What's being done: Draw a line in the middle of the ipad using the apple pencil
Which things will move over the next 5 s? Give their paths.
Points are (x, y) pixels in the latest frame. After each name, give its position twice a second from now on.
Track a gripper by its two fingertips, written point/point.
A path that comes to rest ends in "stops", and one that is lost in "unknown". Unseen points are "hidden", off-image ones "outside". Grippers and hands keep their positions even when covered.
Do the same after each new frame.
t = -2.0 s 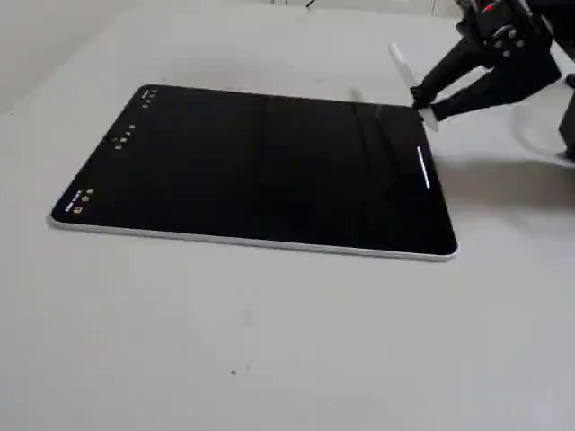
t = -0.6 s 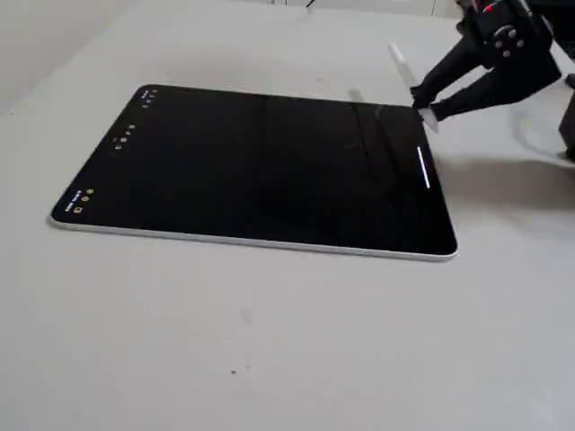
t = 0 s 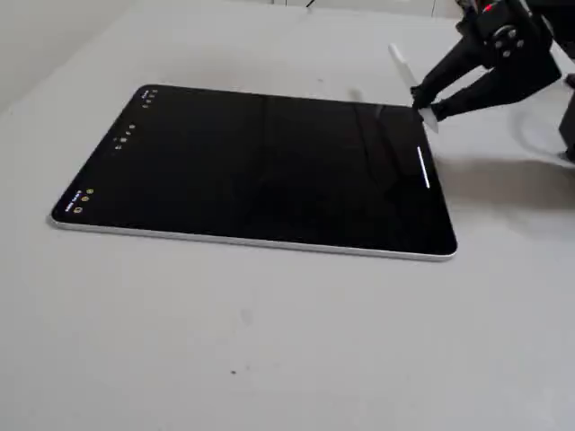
white Apple Pencil: (414, 87) (404, 87) (380, 11) (301, 11) (234, 15) (213, 34) (192, 53) (176, 68) (187, 70) (221, 72) (254, 75)
black robot gripper: (417, 102)/(428, 117) (415, 106)/(418, 117) (384, 34)/(379, 40) (306, 37)/(300, 43) (241, 43)/(234, 49) (222, 62)/(215, 71) (204, 81)/(197, 92) (190, 97)/(183, 110) (201, 99)/(194, 113) (234, 101)/(228, 115) (266, 104)/(259, 117)

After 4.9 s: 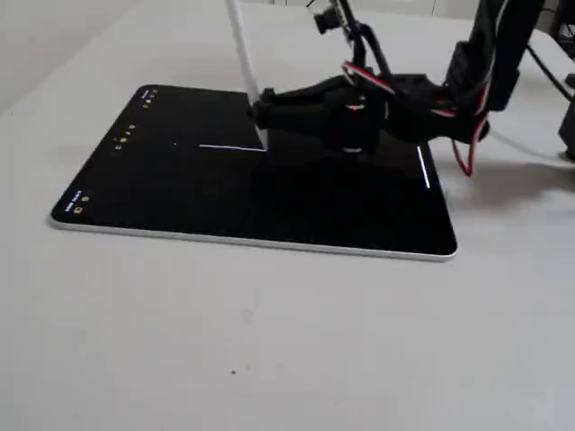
white Apple Pencil: (249, 75) (276, 75) (296, 75) (300, 76) (300, 77) (299, 69) (297, 61) (296, 34) (315, 1) (369, 17) (406, 54)
black robot gripper: (261, 103)/(254, 117) (287, 105)/(280, 118) (306, 106)/(301, 119) (310, 107)/(304, 120) (311, 107)/(305, 120) (314, 95)/(308, 107) (317, 83)/(311, 93) (318, 45)/(314, 53) (340, 4)/(340, 15) (399, 19)/(400, 38) (428, 48)/(432, 65)

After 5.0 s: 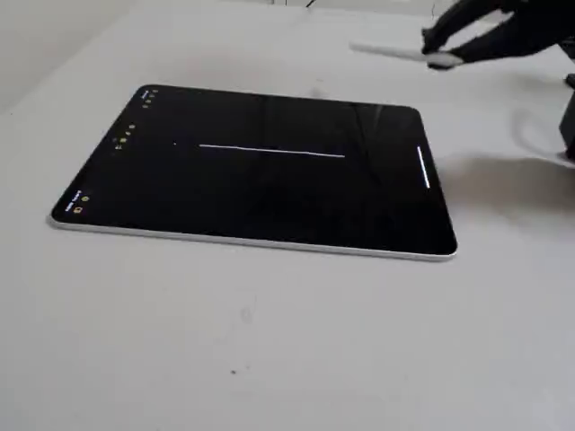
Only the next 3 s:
white Apple Pencil: (406, 54) (424, 76) (429, 81) (431, 84) (434, 88) stops
black robot gripper: (428, 48)/(432, 65) (443, 69)/(449, 83) (447, 74)/(454, 88) (448, 77)/(455, 91) (451, 81)/(458, 94) stops

